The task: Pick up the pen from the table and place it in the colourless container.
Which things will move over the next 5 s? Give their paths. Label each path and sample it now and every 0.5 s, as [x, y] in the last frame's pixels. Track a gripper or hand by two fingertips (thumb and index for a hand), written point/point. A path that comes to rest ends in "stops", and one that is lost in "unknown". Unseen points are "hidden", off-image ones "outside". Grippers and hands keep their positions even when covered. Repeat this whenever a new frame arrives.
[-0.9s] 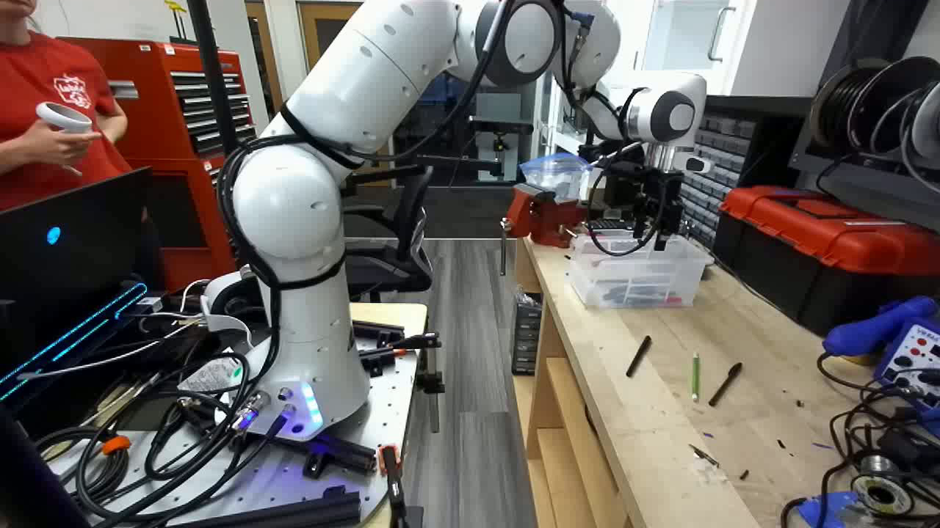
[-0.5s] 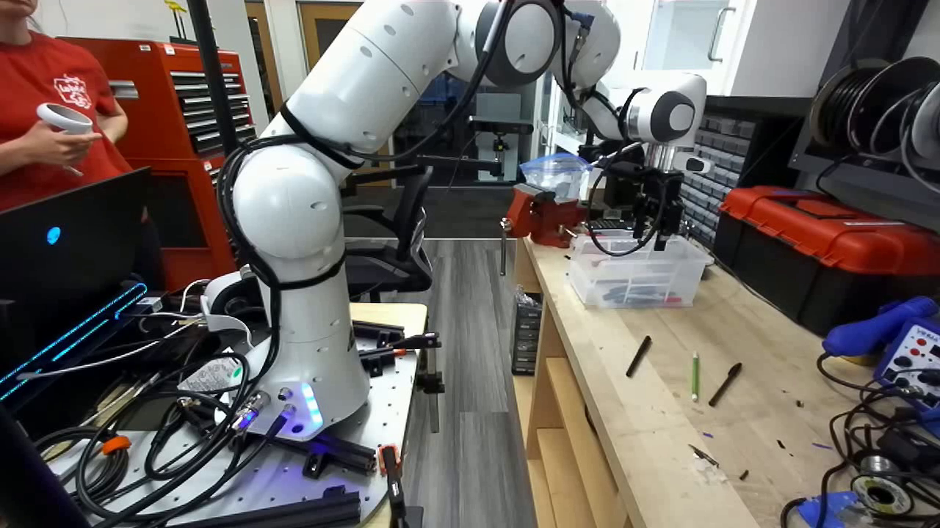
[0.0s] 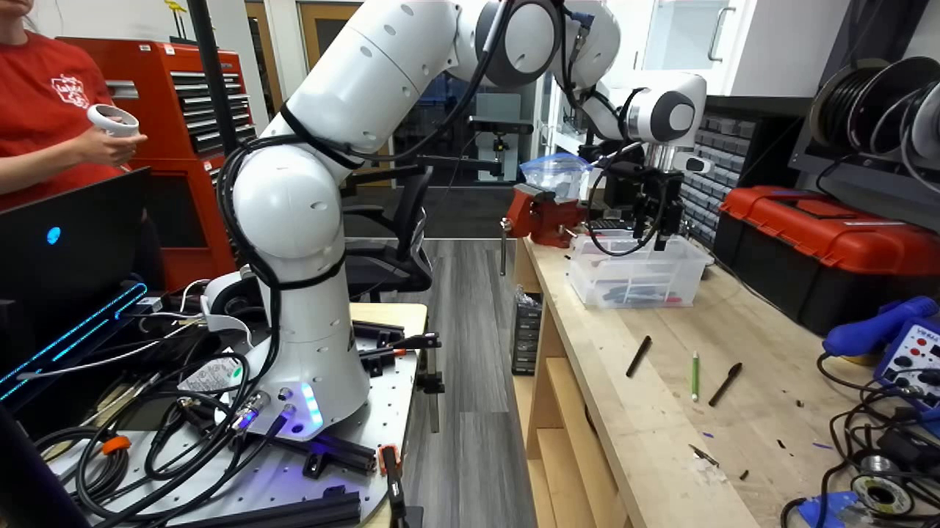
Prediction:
human hand: [116, 125]/[147, 138] [117, 122]/[148, 135] [78, 95]/[114, 109] [35, 100]/[79, 110] [13, 122]/[52, 130] [4, 145]/[39, 153] [0, 170]/[23, 175] [3, 181]/[34, 185] [5, 185]/[35, 190] [5, 190]/[37, 194] [6, 193]/[38, 198]
gripper: [658, 250]/[638, 239] [658, 250]/[638, 239] [660, 245]/[639, 234] [672, 231]/[644, 221] [689, 251]/[653, 240] [682, 279]/[643, 265] [673, 312]/[631, 295] [676, 336]/[630, 318] [674, 341]/[627, 324] [664, 346]/[620, 329] [660, 350]/[616, 333]

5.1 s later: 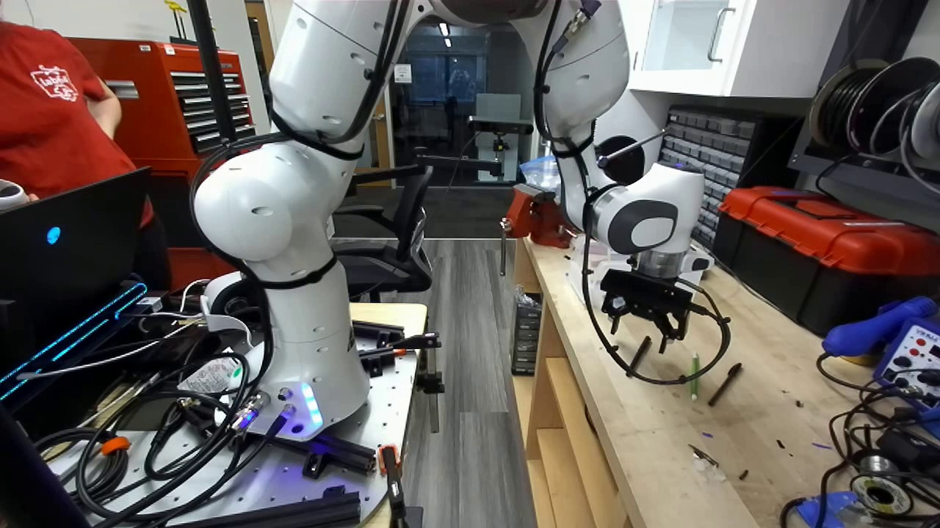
black pen: [639, 356] [639, 356] [637, 354] [630, 347] [633, 309] [654, 259] [658, 245] [661, 235] [664, 224] [647, 233] [638, 244]
human hand: [6, 194]/[38, 198] [8, 193]/[40, 198] [14, 181]/[47, 189] [24, 153]/[59, 166] [28, 114]/[66, 129] [73, 92]/[103, 104] [96, 93]/[123, 105] [117, 96]/[143, 107] [138, 98]/[162, 110] [131, 118]/[156, 132] [116, 105]/[146, 121]
gripper: [659, 350]/[616, 333] [653, 354]/[619, 340] [643, 349]/[630, 344] [641, 343]/[635, 340] [650, 308]/[644, 305] [676, 259]/[671, 257] [689, 228]/[685, 226] [699, 236]/[695, 234] [683, 229]/[679, 227] [663, 231]/[660, 229] [656, 250]/[650, 246]

